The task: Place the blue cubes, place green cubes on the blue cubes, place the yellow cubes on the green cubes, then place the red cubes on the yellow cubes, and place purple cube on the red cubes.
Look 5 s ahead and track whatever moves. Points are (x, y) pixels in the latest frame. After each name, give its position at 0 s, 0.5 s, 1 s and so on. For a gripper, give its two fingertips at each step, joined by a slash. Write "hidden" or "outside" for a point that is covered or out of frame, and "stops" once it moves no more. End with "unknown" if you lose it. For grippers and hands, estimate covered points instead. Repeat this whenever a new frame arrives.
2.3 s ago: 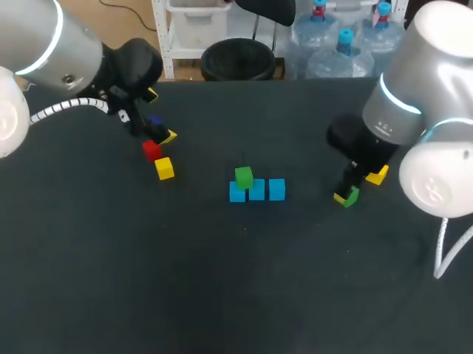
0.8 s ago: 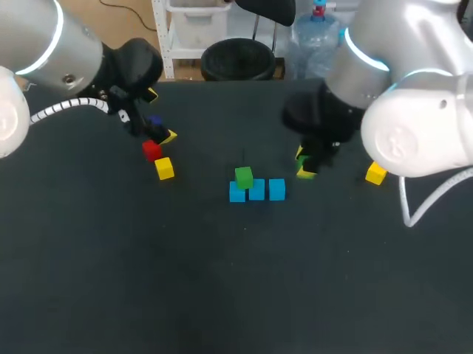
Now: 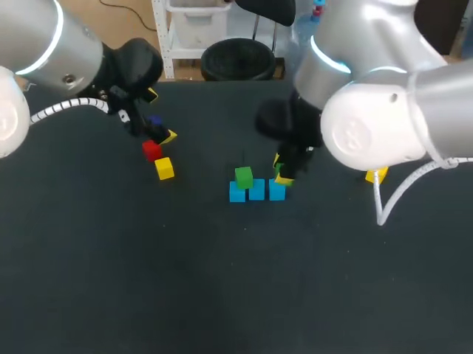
green cube: (284, 175) (276, 177) (272, 179) stops
robot's right gripper: (280, 180)/(279, 168) (273, 183)/(272, 171) (269, 184)/(268, 173) (268, 186)/(267, 175) (267, 186)/(266, 175) (267, 185)/(266, 174) (267, 184)/(266, 173) (267, 192)/(265, 167) (276, 180)/(277, 149) (295, 175)/(301, 142) (312, 176)/(320, 142)

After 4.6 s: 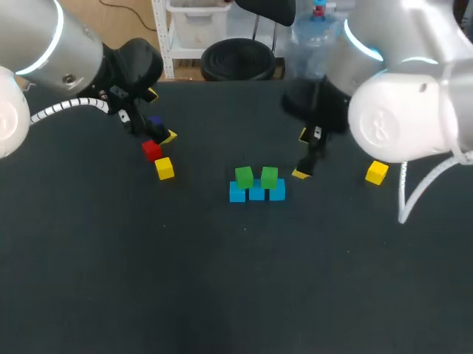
robot's right gripper: (298, 175)/(305, 142) (312, 178)/(318, 143) (301, 179)/(299, 144) (281, 186)/(275, 152) (276, 189)/(270, 156) (274, 193)/(268, 161) (271, 186)/(267, 167) (271, 185)/(268, 169) (271, 188)/(266, 165) (277, 190)/(272, 158) (280, 190)/(275, 158)

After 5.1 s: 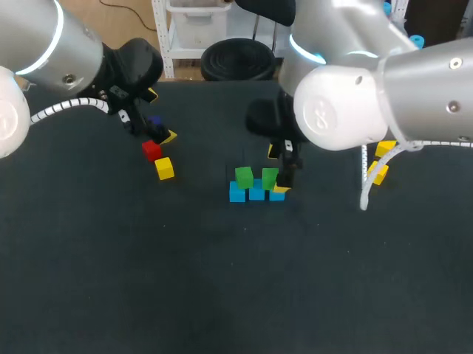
robot's right gripper: (279, 190)/(274, 158) (266, 189)/(260, 156) (255, 193)/(249, 161) (252, 188)/(248, 166) (252, 185)/(249, 169) (254, 184)/(252, 169) (255, 192)/(250, 161) (253, 184)/(250, 170) (253, 183)/(250, 171) (254, 183)/(252, 172) (256, 194)/(249, 165)

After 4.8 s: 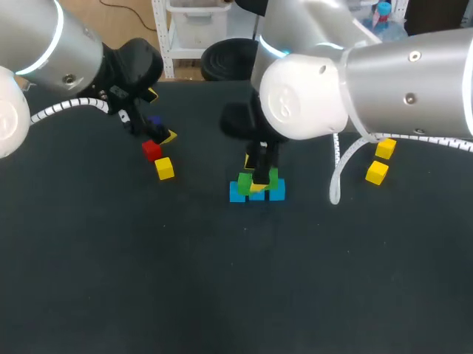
robot's right gripper: (255, 189)/(251, 169) (256, 195)/(248, 164) (251, 187)/(247, 171) (250, 186)/(246, 172) (251, 186)/(246, 172) (251, 185)/(247, 174) (252, 185)/(248, 174) (252, 186)/(248, 173) (254, 190)/(247, 164) (268, 166)/(272, 137) (291, 168)/(301, 137)

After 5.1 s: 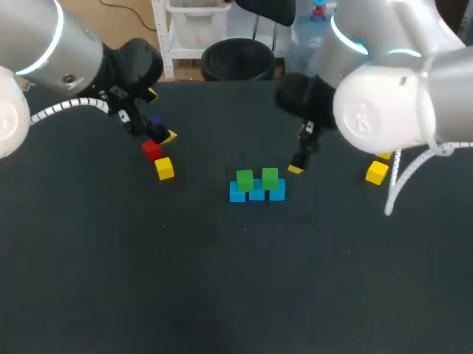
robot's right gripper: (295, 170)/(304, 138) (291, 179)/(292, 145) (281, 179)/(279, 148) (273, 184)/(269, 157) (272, 185)/(268, 162) (271, 183)/(268, 167) (269, 182)/(267, 171) (269, 182)/(267, 171) (267, 182)/(265, 172) (269, 188)/(265, 167) (282, 173)/(283, 143)

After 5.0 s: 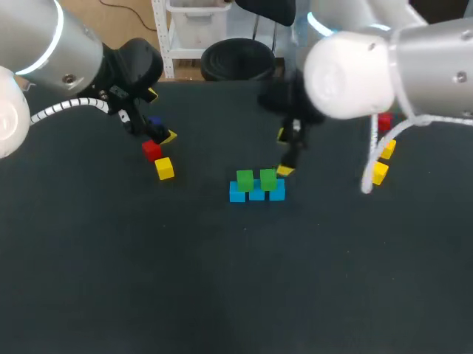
yellow cube: (377, 173) (377, 173) (377, 173) (377, 173) (377, 173) (376, 173) (374, 175) (365, 169) (344, 153) (312, 153) (285, 158)
robot's right gripper: (282, 173)/(283, 143) (309, 174)/(316, 144) (337, 177)/(346, 146) (363, 177)/(376, 148) (378, 188)/(391, 161) (376, 187)/(386, 166) (376, 181)/(380, 171) (367, 174)/(371, 164) (347, 156)/(349, 145) (315, 159)/(314, 147) (288, 162)/(286, 151)

